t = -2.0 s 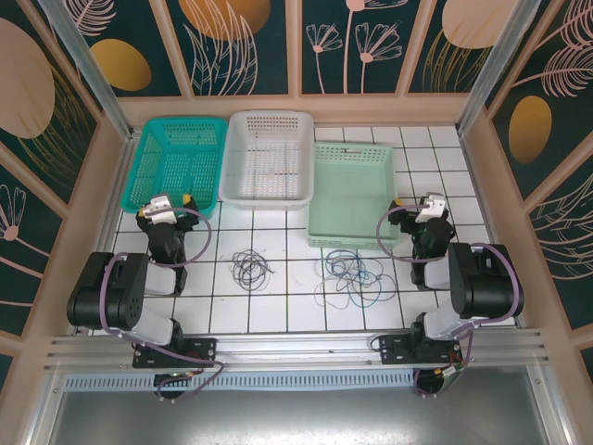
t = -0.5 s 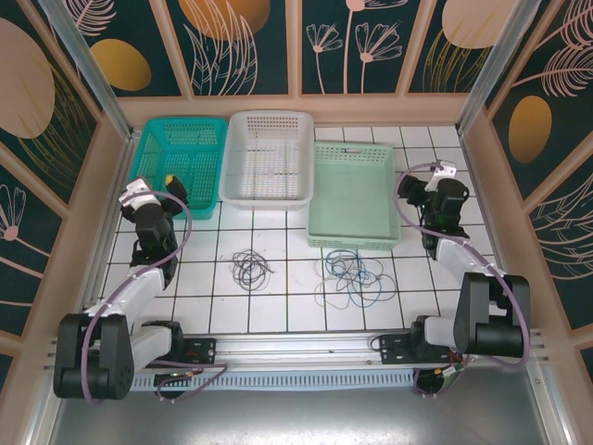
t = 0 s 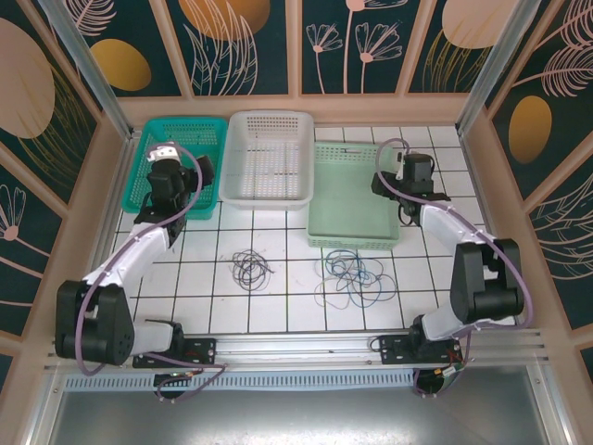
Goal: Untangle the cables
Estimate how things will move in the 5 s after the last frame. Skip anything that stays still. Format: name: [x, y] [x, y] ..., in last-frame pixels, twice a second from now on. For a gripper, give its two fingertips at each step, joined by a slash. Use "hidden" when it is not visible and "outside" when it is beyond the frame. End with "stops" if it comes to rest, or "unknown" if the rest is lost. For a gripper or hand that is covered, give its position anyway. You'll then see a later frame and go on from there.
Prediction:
light green plastic basket: [353, 196] [353, 196] [372, 186] [376, 184] [379, 181] stops
robot's left gripper: [167, 169]/[200, 159] [194, 182]/[223, 177] [210, 187]/[235, 183] [221, 189]/[244, 185] [218, 192]/[247, 187] [273, 194]/[300, 208] [330, 225]/[342, 245] [344, 250]/[350, 264] [348, 260]/[352, 271] [352, 260]/[354, 269] [351, 251]/[356, 263]
robot's right gripper: [379, 179]/[400, 183] [388, 195]/[401, 198] [413, 191]/[416, 191] [421, 179]/[427, 179] [414, 162]/[434, 165] [394, 189]/[414, 194] [399, 209]/[419, 216] [398, 213]/[418, 221] [399, 214]/[417, 224] [400, 218]/[418, 228] [400, 219]/[418, 229]

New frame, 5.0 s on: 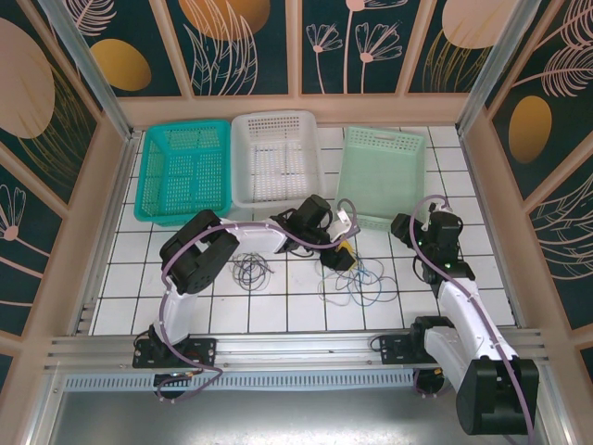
dark purple cable: [359, 276] [359, 276] [359, 273] [357, 268] [353, 260] [347, 251] [341, 243] [338, 230] [341, 218] [349, 219] [355, 225]
blue cable: [356, 277] [356, 277] [356, 274] [356, 269] [352, 262] [346, 259] [340, 259] [338, 255] [337, 253] stops
white cable: [339, 283] [339, 282] [340, 281] [341, 276] [337, 267] [331, 261] [325, 258] [323, 254] [324, 248] [326, 243] [331, 241]
robot's left gripper: [351, 251]/[356, 263] [352, 254]/[356, 261] [357, 252]/[357, 252] [353, 227]/[353, 227] [346, 202]/[346, 202] [342, 195]/[342, 195] [346, 188]/[346, 188] [341, 162]/[341, 162] [328, 149]/[328, 149] [301, 142]/[324, 162] [300, 184]/[318, 200]
robot's right gripper: [400, 219]/[418, 229] [398, 219]/[417, 229] [396, 219]/[415, 229] [377, 222]/[396, 228] [369, 223]/[389, 225] [333, 241]/[353, 233] [327, 230]/[347, 223] [321, 229]/[336, 224] [325, 207]/[326, 207] [323, 199]/[324, 198] [323, 194]/[323, 194]

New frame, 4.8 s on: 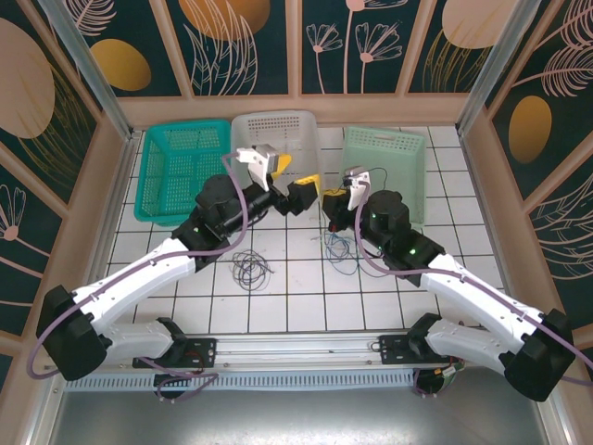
dark purple cable: [355, 225] [355, 225] [354, 224] [351, 219] [346, 219] [340, 220] [337, 217] [337, 205] [316, 178] [304, 165] [296, 158]
blue cable: [340, 249] [340, 249] [340, 247] [339, 243] [332, 242] [325, 242] [321, 243] [327, 251] [324, 248] [312, 250] [297, 253]
white cable: [331, 241] [332, 240] [332, 239] [331, 237] [325, 237] [319, 238] [315, 239] [317, 245] [312, 244] [304, 245] [297, 247]
robot's left gripper: [291, 158]/[317, 176] [312, 204]/[326, 220] [328, 212]/[329, 214] [325, 195]/[325, 195] [328, 190]/[328, 190] [332, 190]/[332, 190] [331, 179]/[331, 179] [327, 168]/[327, 168] [304, 121]/[304, 121] [299, 107]/[299, 107] [280, 72]/[280, 72]
robot's right gripper: [324, 193]/[324, 193] [324, 193]/[324, 193] [326, 191]/[327, 191] [333, 201]/[351, 197] [331, 224]/[352, 216] [321, 222]/[343, 213] [319, 223]/[341, 214] [335, 239]/[349, 236] [340, 243]/[364, 240] [338, 246]/[362, 243] [335, 243]/[359, 240]

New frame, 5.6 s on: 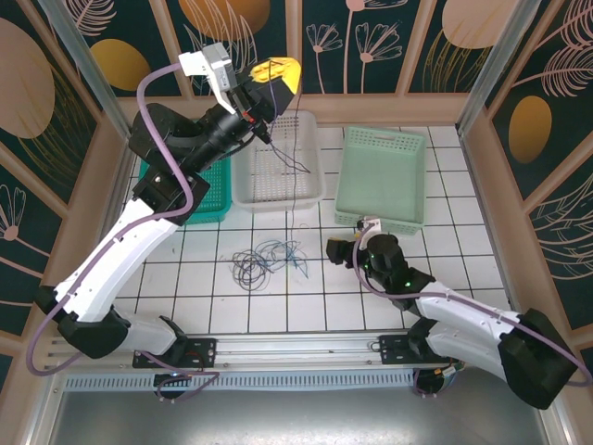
dark purple cable: [287, 148] [309, 146] [320, 148] [315, 145] [306, 141] [287, 125] [290, 124] [293, 122] [274, 113] [281, 134] [276, 170]
blue cable: [280, 256] [302, 254] [305, 256] [305, 256] [312, 258] [334, 268] [334, 271] stops
white cable: [288, 248] [300, 240] [302, 242] [303, 242] [313, 241] [327, 261] [330, 265] [334, 269] stops
robot's left gripper: [294, 62]/[294, 62] [314, 68]/[314, 68] [331, 75]/[331, 75] [326, 75]/[326, 75] [311, 65]/[311, 65] [277, 21]/[277, 21] outside outside [264, 19]/[264, 19] [276, 77]/[276, 77] [266, 133]/[280, 132]
robot's right gripper: [331, 239]/[354, 236] [335, 238]/[359, 233] [320, 237]/[347, 227] [312, 217]/[336, 210] [313, 223]/[333, 219] [329, 244]/[345, 242] [341, 256]/[358, 256] stops

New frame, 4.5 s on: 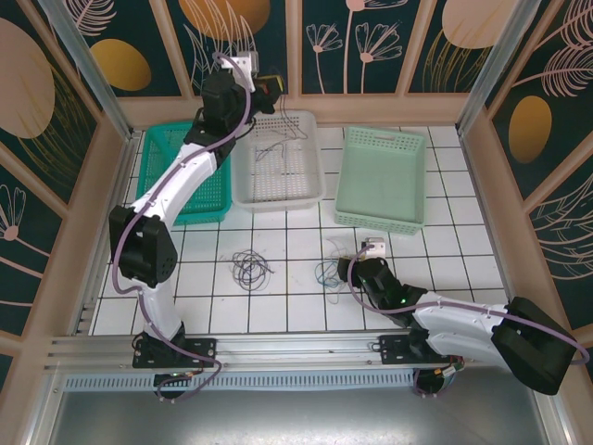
dark purple cable: [281, 134] [276, 170] stops
white cable: [334, 269] [334, 269] [334, 269] [334, 269] [335, 270] [337, 270] [337, 262] [329, 250] [332, 242] [336, 231] [339, 219]
robot's left gripper: [276, 78]/[276, 78] [266, 133]/[280, 132] [253, 151]/[281, 150] [267, 167]/[295, 174] [272, 191]/[297, 197] [270, 190]/[295, 197] [270, 189]/[295, 196] [284, 196]/[303, 209] [304, 208]/[315, 228] [315, 211]/[322, 233] [293, 196]/[310, 219]
robot's right gripper: [344, 258]/[362, 258] [344, 258]/[362, 258] [344, 251]/[357, 251] [345, 244]/[359, 243] [341, 241]/[356, 241] [343, 246]/[346, 246] [344, 234]/[344, 234] [336, 220]/[336, 220] [332, 217]/[333, 217] [334, 217]/[334, 217] [351, 180]/[352, 179]

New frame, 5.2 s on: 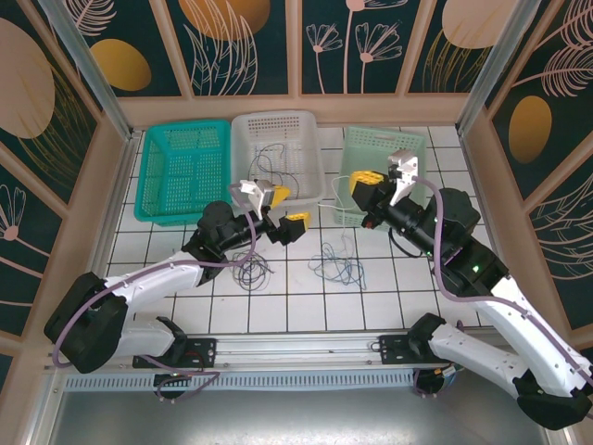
white cable: [340, 215] [334, 201] [339, 227] [335, 227] [331, 227] [317, 223] [262, 201] [207, 178] [183, 171] [180, 174] [180, 174]
robot's left gripper: [290, 192]/[309, 214] [295, 193]/[312, 217] [284, 168]/[305, 199] [315, 178]/[324, 213] [329, 201]/[329, 210] [328, 202]/[328, 202] [238, 129]/[238, 129] [176, 131]/[176, 131] [167, 161]/[188, 151] [171, 173]/[198, 160] [191, 172]/[220, 166]
robot's right gripper: [353, 176]/[353, 176] [348, 174]/[348, 174] [342, 195]/[342, 195] [336, 202]/[337, 202] [336, 204]/[336, 203] [330, 207]/[346, 194] [333, 203]/[360, 191] [331, 216]/[357, 205] [332, 238]/[353, 234] [335, 246]/[353, 244] [344, 252]/[347, 252]

